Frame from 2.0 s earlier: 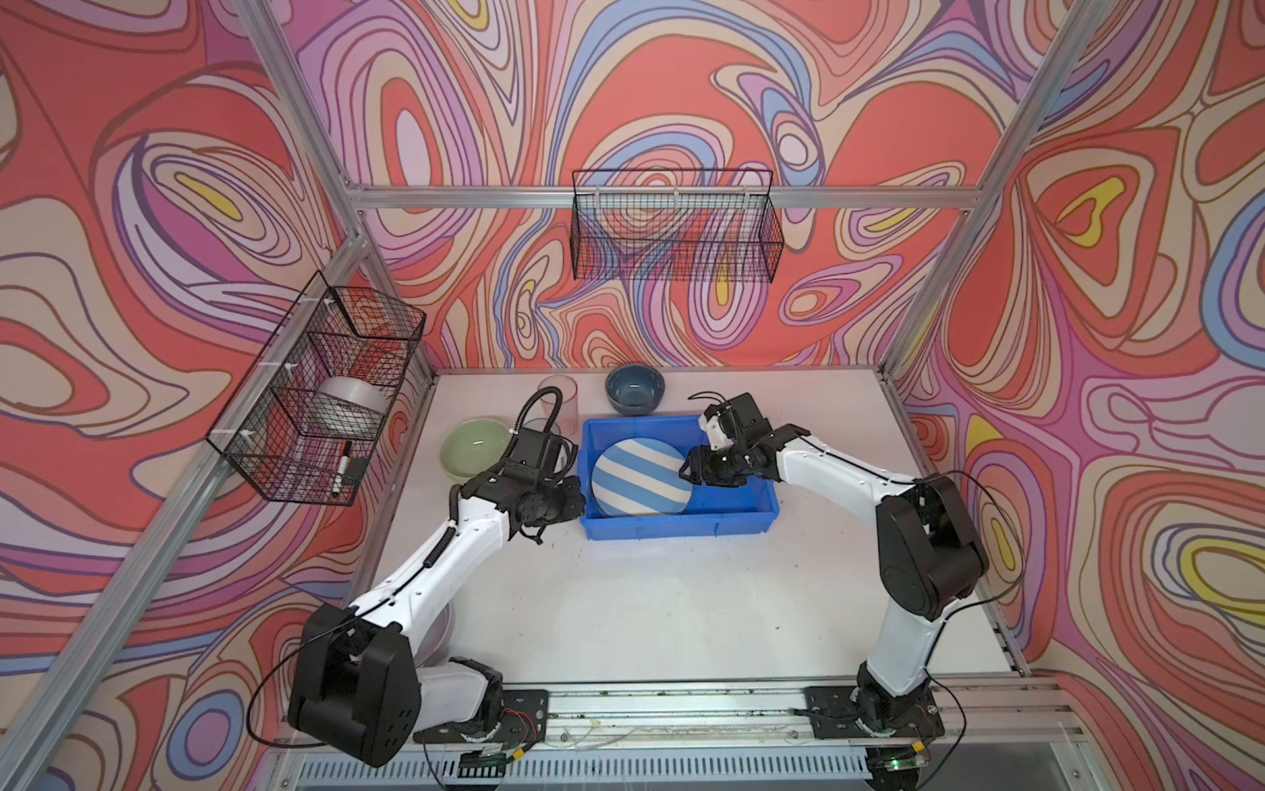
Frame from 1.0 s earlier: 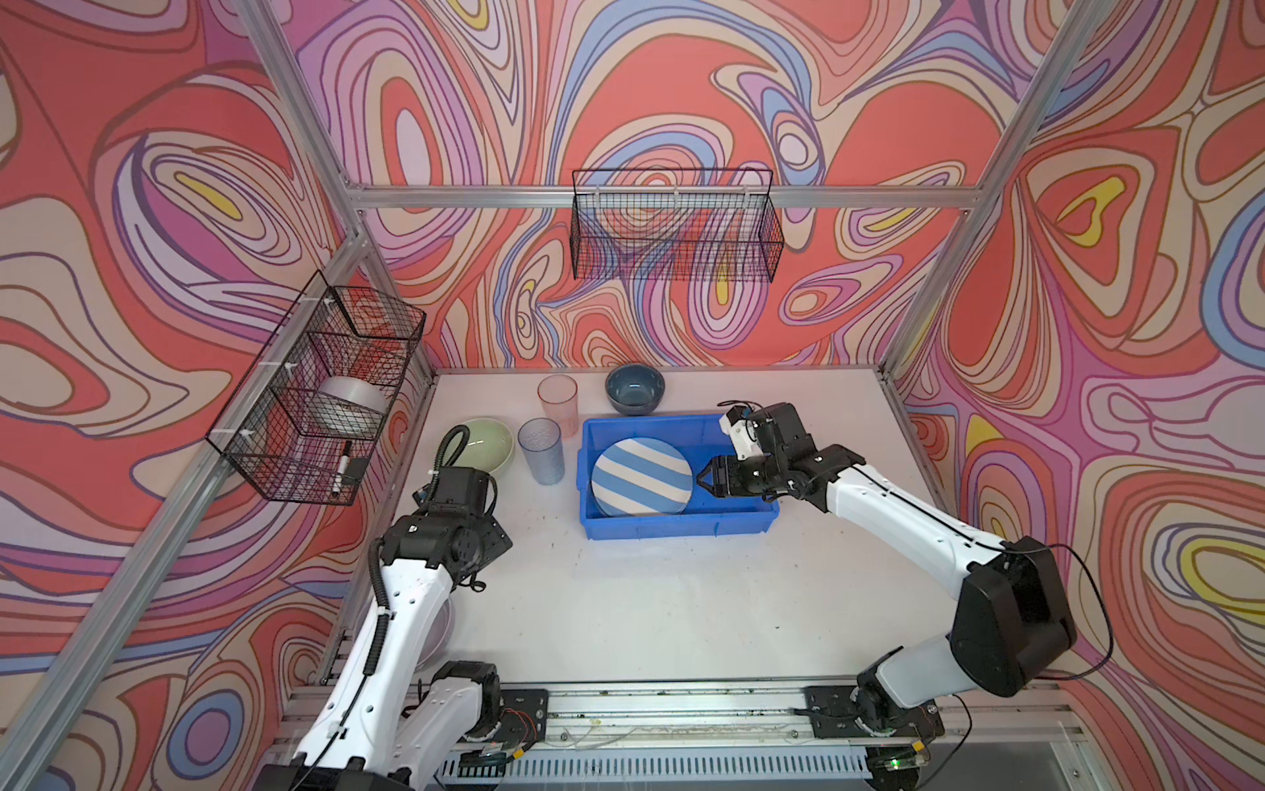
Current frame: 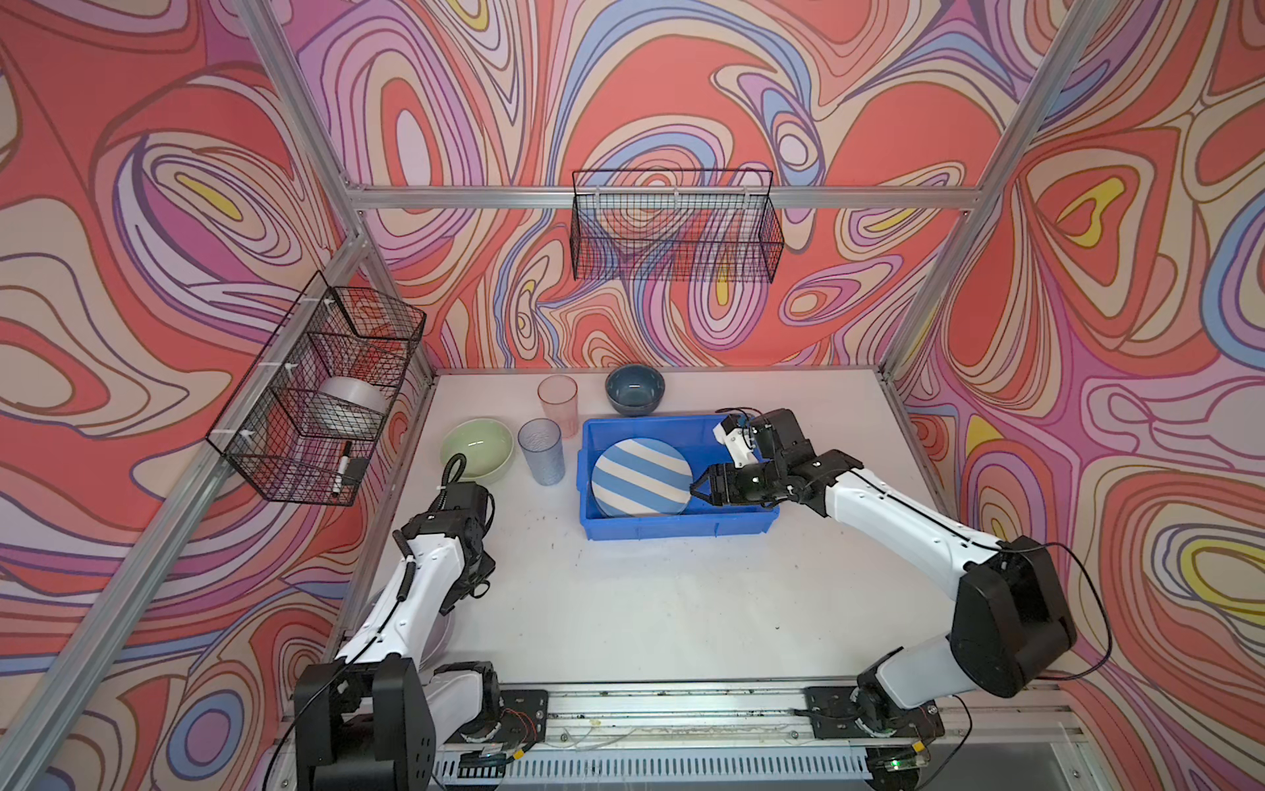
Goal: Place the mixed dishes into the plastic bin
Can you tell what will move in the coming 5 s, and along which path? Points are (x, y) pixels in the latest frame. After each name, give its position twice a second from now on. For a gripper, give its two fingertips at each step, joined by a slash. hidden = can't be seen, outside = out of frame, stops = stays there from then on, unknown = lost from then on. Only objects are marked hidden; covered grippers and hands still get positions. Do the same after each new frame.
lavender bowl: (413, 631) (421, 627) (429, 619) (467, 603) (516, 583) (538, 594) (541, 595) (542, 592) (542, 590) (547, 583) (546, 575)
robot's left gripper: (445, 600)/(470, 576) (458, 597)/(470, 586) (467, 590)/(468, 589) (508, 564)/(508, 563) (564, 562)/(564, 562) (586, 589)/(591, 588) (567, 569)/(586, 564) (488, 577)/(512, 561) (504, 610)/(522, 594) (518, 616)/(526, 609) (518, 611)/(519, 610)
robot's right gripper: (692, 490)/(714, 490) (696, 493)/(719, 494) (698, 494)/(722, 496) (697, 491)/(721, 493) (697, 492)/(720, 494) (700, 499)/(723, 501) (687, 512)/(710, 511) stops

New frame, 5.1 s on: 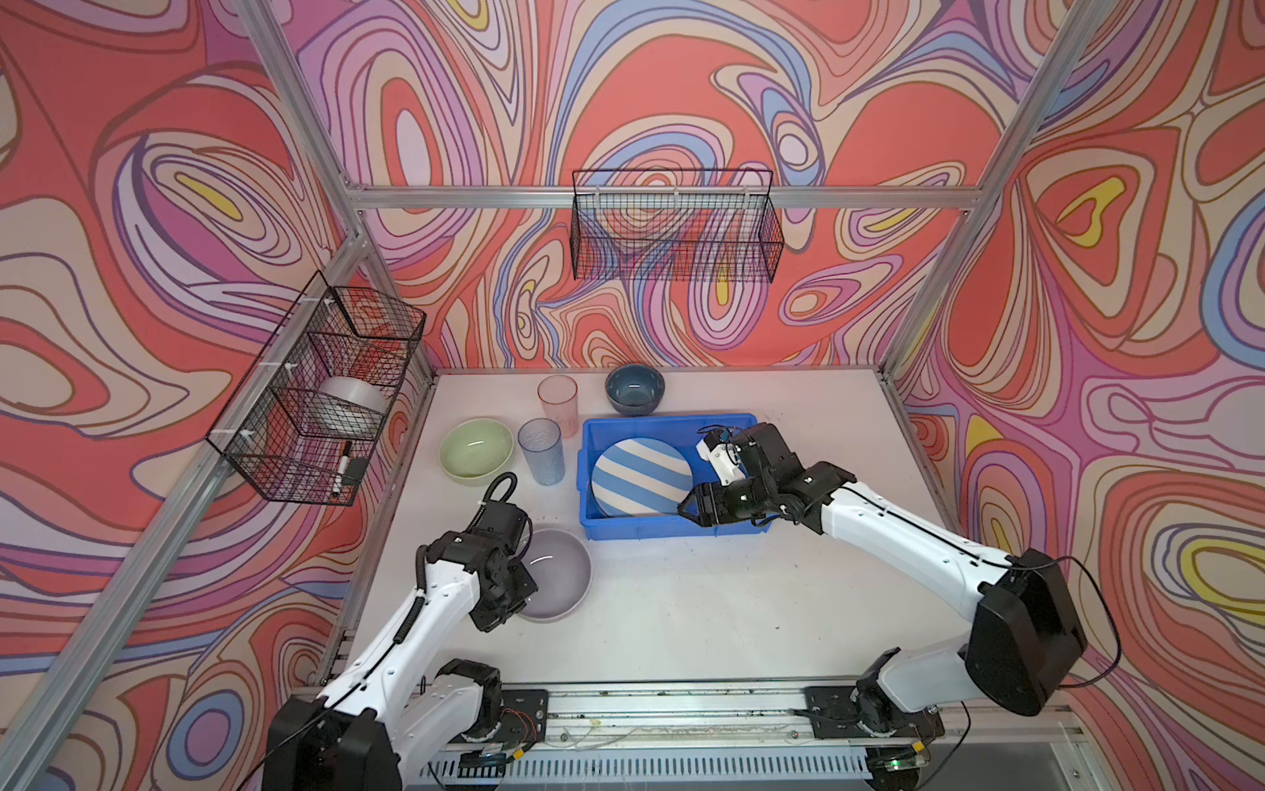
lavender bowl: (546, 573) (553, 512) (597, 460) (637, 447) (644, 459) (644, 466) stops
robot's left gripper: (516, 605)/(517, 604) (512, 540)/(513, 540) (560, 472)/(561, 471) (606, 448)/(607, 448) (614, 463)/(616, 463) (610, 471)/(611, 471) (608, 470)/(614, 470) (607, 458)/(619, 458) (546, 434)/(570, 430) (474, 462)/(518, 448) (458, 486)/(491, 471)
robot's right gripper: (679, 511)/(704, 507) (692, 503)/(718, 500) (699, 499)/(727, 497) (705, 493)/(733, 493) (708, 498)/(737, 498) (709, 500)/(738, 501) (710, 501)/(739, 502) (712, 502)/(740, 503) (707, 501)/(735, 501) stops

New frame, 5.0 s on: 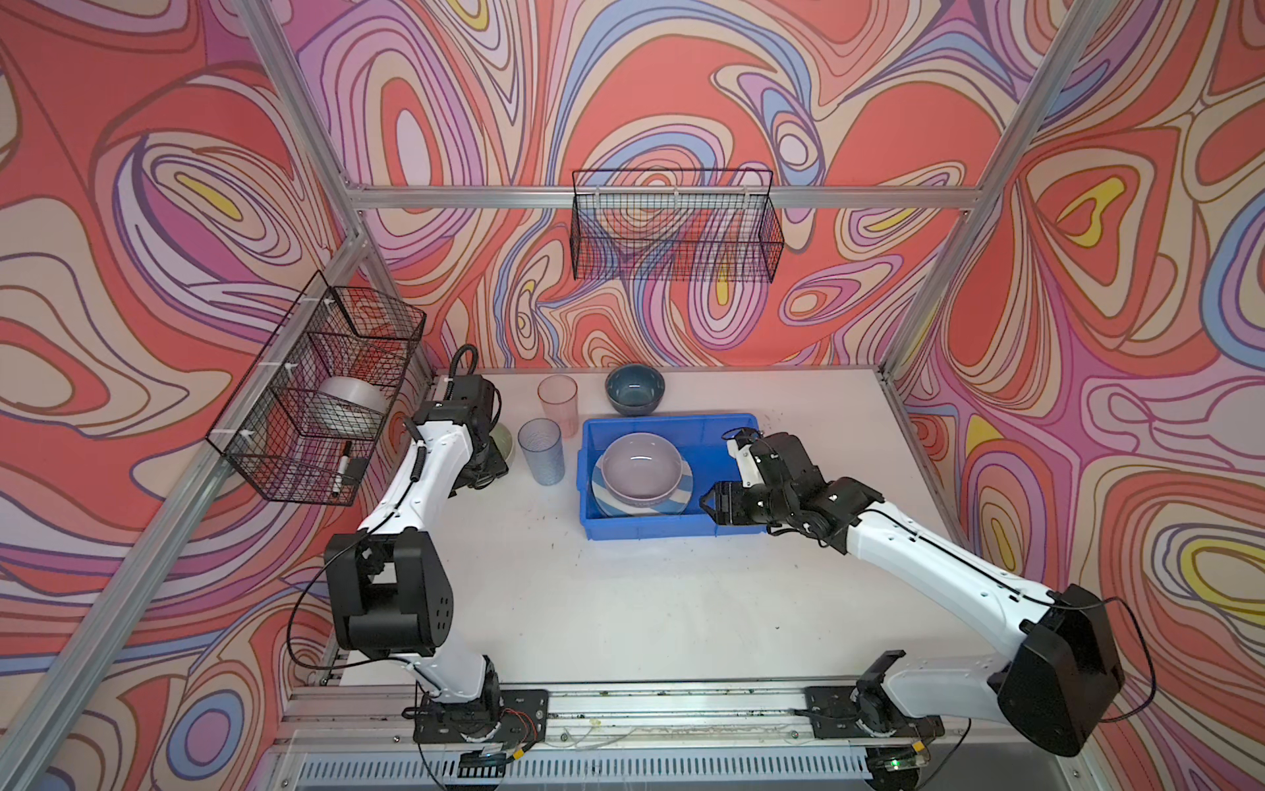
light green bowl: (476, 451) (476, 451) (476, 451) (480, 451) (488, 453) (500, 456) (505, 462) (499, 472) (490, 487) (493, 500) (522, 487)
robot's left gripper: (457, 486)/(490, 471) (467, 487)/(498, 471) (466, 486)/(495, 463) (472, 485)/(495, 463) (477, 484)/(489, 473) (481, 484)/(485, 480) (481, 485)/(482, 484) (468, 493)/(468, 492) (448, 509)/(448, 509) (435, 526)/(436, 526) (476, 504)/(477, 504)

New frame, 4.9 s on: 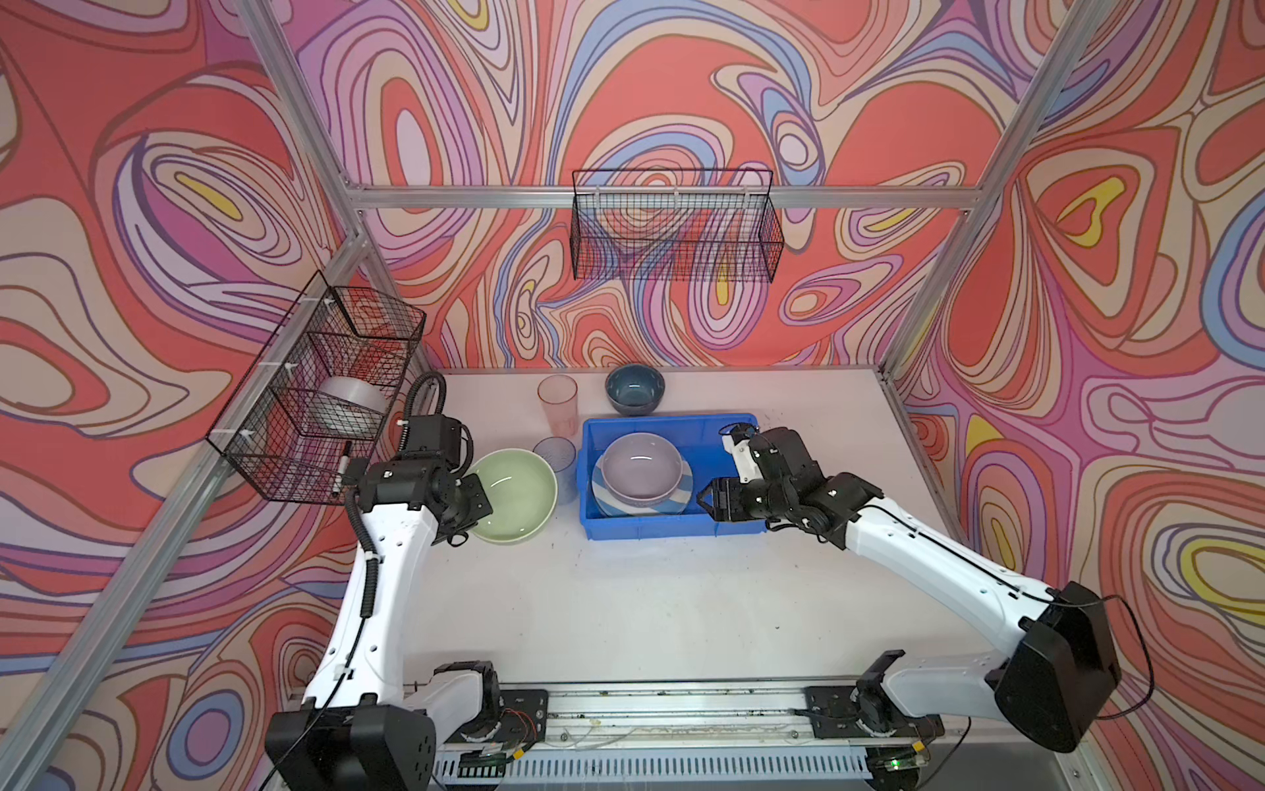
light green bowl: (510, 494) (570, 457) (625, 434) (642, 445) (642, 454) stops
robot's left gripper: (468, 514)/(469, 513) (526, 454)/(526, 454) (589, 430)/(590, 430) (607, 439)/(607, 440) (608, 450)/(608, 450) (608, 451)/(608, 451) (605, 447)/(613, 447) (588, 428)/(605, 428) (528, 442)/(543, 439) (529, 448)/(546, 446) (524, 473)/(542, 468)
robot's right gripper: (698, 499)/(725, 497) (701, 493)/(730, 492) (712, 493)/(741, 493) (721, 500)/(750, 500) (723, 500)/(753, 501) (722, 500)/(752, 501) (721, 500)/(751, 501) (718, 501)/(747, 501) (716, 498)/(746, 499) (714, 464)/(744, 465) (682, 379)/(702, 380)

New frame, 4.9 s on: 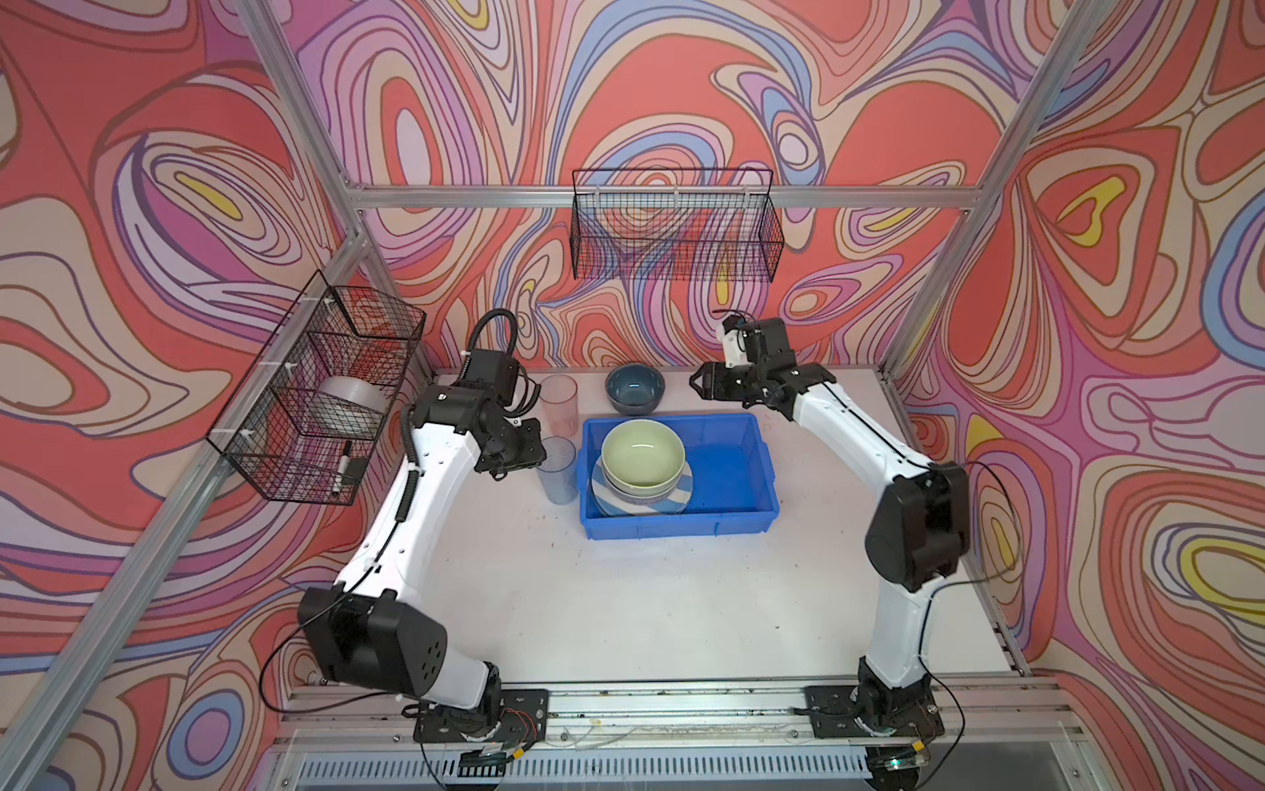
lavender bowl: (640, 471) (640, 471) (640, 471) (640, 471) (642, 475) (642, 507) (637, 520) stops
light green bowl: (642, 457) (642, 457) (642, 457) (642, 457) (642, 463) (642, 499) (637, 510) stops
blue plastic bin: (678, 477) (678, 477) (678, 477) (678, 477) (678, 483) (679, 514) (677, 526) stops
blue and white striped plate: (642, 481) (642, 481) (642, 481) (642, 481) (642, 489) (642, 521) (637, 533) stops
robot's left gripper: (523, 459)/(541, 455) (551, 517)/(567, 513) (570, 507)/(582, 504) (585, 503)/(594, 501) (587, 509)/(588, 509) (581, 552)/(582, 551) (571, 568)/(578, 566) (552, 562)/(574, 557) (533, 545)/(568, 540) stops
robot's right gripper: (691, 381)/(712, 383) (698, 398)/(724, 398) (745, 452)/(775, 452) (757, 488)/(779, 489) (769, 506)/(775, 507) (777, 547)/(783, 548) (772, 529)/(791, 534) (716, 411)/(740, 415) (675, 377)/(697, 381) (651, 390)/(671, 394) (654, 393)/(670, 397)

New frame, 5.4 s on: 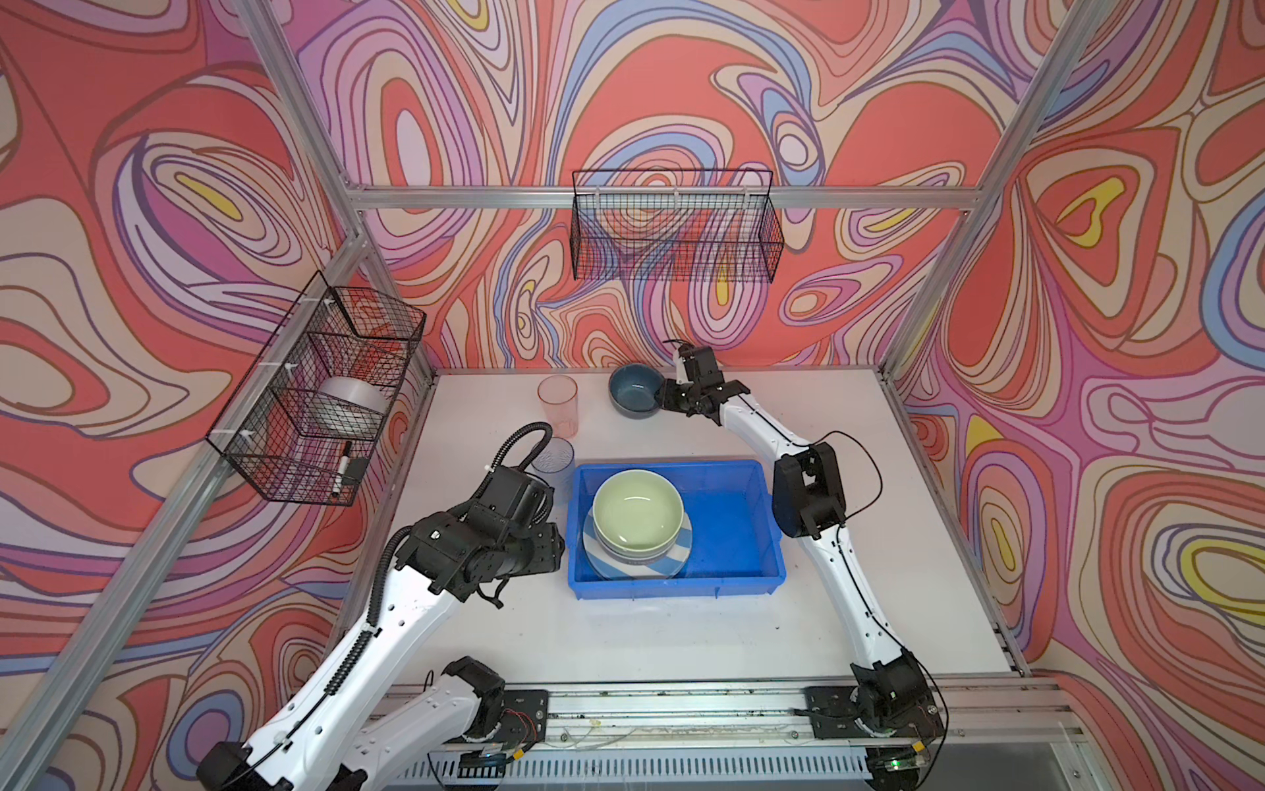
dark blue bowl: (636, 390) (639, 394) (639, 394) (640, 394) (654, 382) (648, 426) (640, 478) (637, 497) (634, 503) stops
robot's left gripper: (523, 551)/(559, 545) (521, 551)/(556, 546) (520, 551)/(556, 545) (523, 550)/(558, 545) (522, 542)/(560, 536) (509, 526)/(547, 516) (493, 514)/(538, 503) stops
robot's right gripper: (657, 395)/(667, 397) (661, 403)/(665, 404) (658, 411)/(660, 412) (660, 400)/(663, 402) (679, 382)/(681, 383) (676, 417)/(679, 417) (668, 472)/(671, 470) (665, 487)/(668, 486) stops

